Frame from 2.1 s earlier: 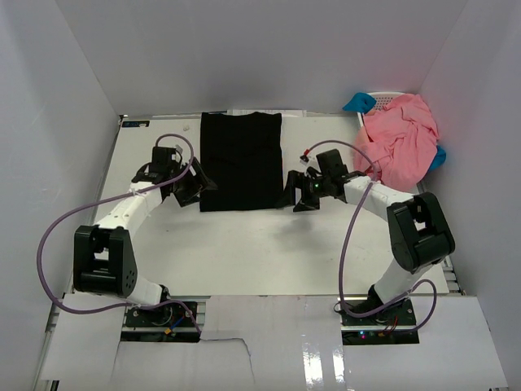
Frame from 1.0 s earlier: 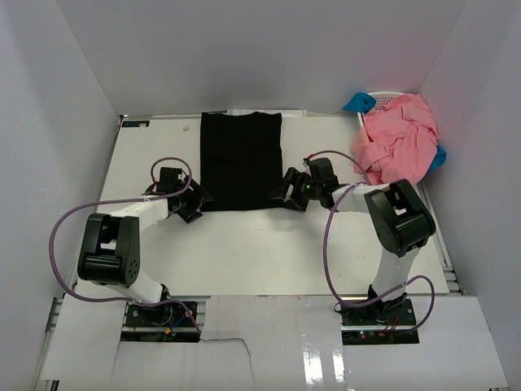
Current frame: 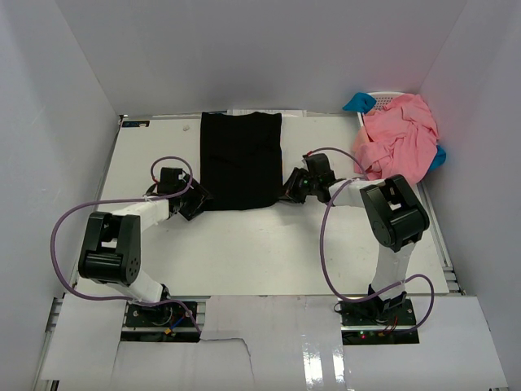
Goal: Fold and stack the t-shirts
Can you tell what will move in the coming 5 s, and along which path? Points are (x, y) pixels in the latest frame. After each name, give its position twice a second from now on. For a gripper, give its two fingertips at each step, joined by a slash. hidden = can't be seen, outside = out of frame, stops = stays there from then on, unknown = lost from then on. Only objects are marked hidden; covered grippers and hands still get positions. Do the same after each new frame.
black t-shirt: (241, 161) (239, 155) (239, 154) (239, 154) (239, 153) (239, 153) (239, 153) (239, 153) (247, 164) (256, 179) (261, 192)
robot's left gripper: (201, 210)/(212, 197) (201, 211)/(212, 197) (202, 210)/(213, 197) (207, 213)/(216, 200) (211, 213)/(217, 204) (204, 217)/(210, 208) (206, 213)/(211, 204) (212, 206)/(212, 206) (211, 211)/(211, 211) (216, 231)/(216, 231) (221, 248)/(221, 248)
robot's right gripper: (274, 196)/(274, 196) (267, 167)/(267, 167) (265, 164)/(265, 164) (267, 162)/(267, 162) (267, 160)/(267, 160) (268, 159)/(268, 159) (269, 159)/(269, 159) (269, 159)/(269, 159) (282, 193)/(282, 193) (298, 239)/(298, 239) (309, 257)/(309, 257)

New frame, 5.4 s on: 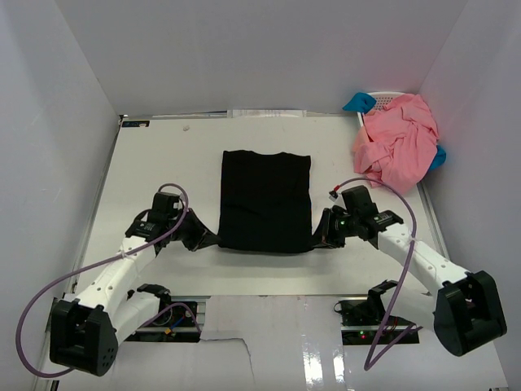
black t-shirt: (265, 202) (264, 187) (263, 179) (265, 172) (270, 165) (270, 165) (270, 165) (271, 165) (269, 194) (268, 224) (268, 234)
robot's left gripper: (220, 240)/(220, 240) (219, 192)/(219, 192) (226, 157)/(226, 157) (232, 145)/(232, 145) (237, 144)/(237, 144) (230, 144)/(241, 130) (234, 128)/(249, 121) (255, 155)/(255, 155) (246, 187)/(246, 187) (228, 226)/(228, 226) (219, 199)/(238, 197)
robot's right gripper: (307, 245)/(307, 245) (304, 207)/(304, 207) (302, 173)/(302, 173) (302, 157)/(302, 157) (309, 154)/(309, 154) (310, 155)/(319, 159) (296, 144)/(310, 146) (292, 158)/(292, 158) (292, 190)/(292, 190) (292, 239)/(293, 239) (286, 220)/(308, 213)

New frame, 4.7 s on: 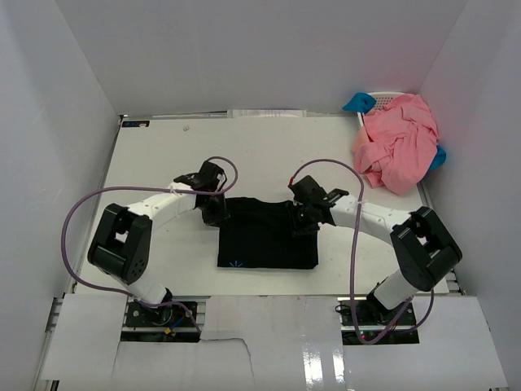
robot's left gripper: (227, 226)/(227, 226) (219, 186)/(240, 188) (231, 196)/(249, 201) (240, 200)/(253, 205) (239, 200)/(253, 205) (239, 199)/(252, 205) (239, 199)/(252, 205) (239, 199)/(252, 205) (238, 201)/(251, 206) (235, 206)/(246, 211) (229, 209)/(240, 214)
robot's right gripper: (289, 237)/(296, 236) (291, 210)/(313, 200) (301, 216)/(317, 209) (300, 222)/(314, 215) (299, 219)/(313, 213) (300, 215)/(313, 210) (303, 214)/(310, 211) (304, 215)/(309, 213) (307, 218)/(307, 218) stops

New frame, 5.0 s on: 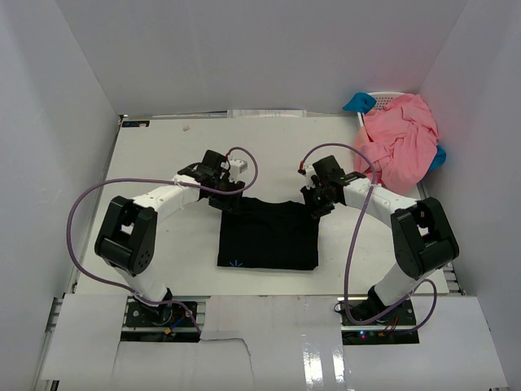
black t-shirt: (269, 235) (269, 235) (268, 234) (267, 231) (268, 228) (268, 226) (270, 219) (274, 210) (274, 208) (272, 209) (268, 209)
robot's left gripper: (230, 209)/(240, 213) (232, 213)/(238, 216) (236, 215)/(236, 215) (227, 203)/(227, 203) (229, 197)/(229, 197) (231, 192)/(231, 192) (235, 177)/(235, 177) (244, 184)/(244, 184) (246, 178)/(246, 178) (232, 194)/(232, 194) (227, 196)/(227, 196)
robot's right gripper: (307, 218)/(307, 218) (308, 218)/(308, 218) (308, 218)/(308, 218) (310, 212)/(310, 212) (312, 207)/(312, 207) (312, 204)/(312, 204) (314, 197)/(314, 197) (320, 205)/(320, 205) (319, 202)/(319, 202) (309, 188)/(309, 188) (301, 185)/(301, 185)

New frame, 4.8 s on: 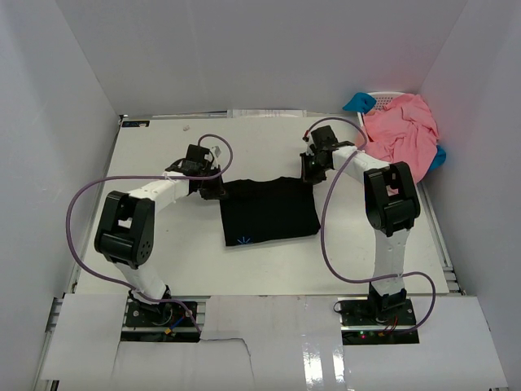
black t-shirt: (269, 211) (267, 207) (262, 205) stops
robot's left gripper: (227, 197)/(227, 197) (225, 191)/(225, 191) (221, 187)/(222, 187) (200, 160)/(222, 154) (211, 173)/(231, 174) (235, 200)/(255, 199) (243, 194)/(262, 194) (232, 185)/(252, 183) (236, 191)/(255, 190) (247, 208)/(263, 205) (260, 211)/(260, 211)
robot's right gripper: (301, 186)/(301, 186) (301, 184)/(301, 184) (299, 177)/(301, 176) (305, 159)/(318, 158) (293, 204)/(301, 201) (274, 220)/(274, 220) (263, 212)/(263, 212) (268, 224)/(268, 224) stops

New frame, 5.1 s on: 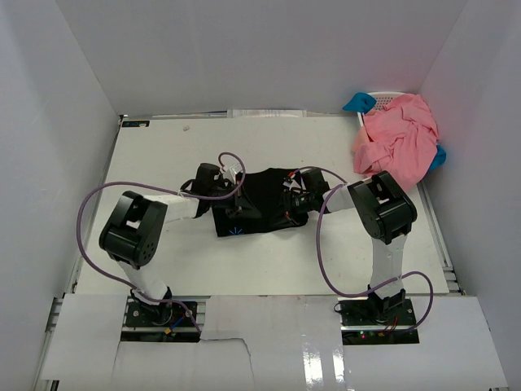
black t-shirt: (260, 202) (260, 202) (260, 202) (258, 200) (258, 200) (258, 200) (261, 190) (232, 169) (202, 154) (179, 146) (165, 141)
robot's left gripper: (261, 215)/(261, 215) (248, 221)/(248, 221) (247, 221)/(247, 221) (231, 175)/(231, 175) (202, 205)/(222, 199) (211, 208)/(228, 202) (226, 191)/(226, 191) (194, 157)/(194, 157) (173, 146)/(173, 146) (150, 138)/(150, 138) (137, 130)/(137, 130)
robot's right gripper: (268, 225)/(268, 225) (269, 225)/(269, 225) (269, 225)/(269, 225) (269, 217)/(269, 217) (260, 175)/(270, 178) (272, 168)/(284, 169) (281, 172)/(293, 173) (284, 176)/(296, 177) (281, 178)/(293, 179) stops

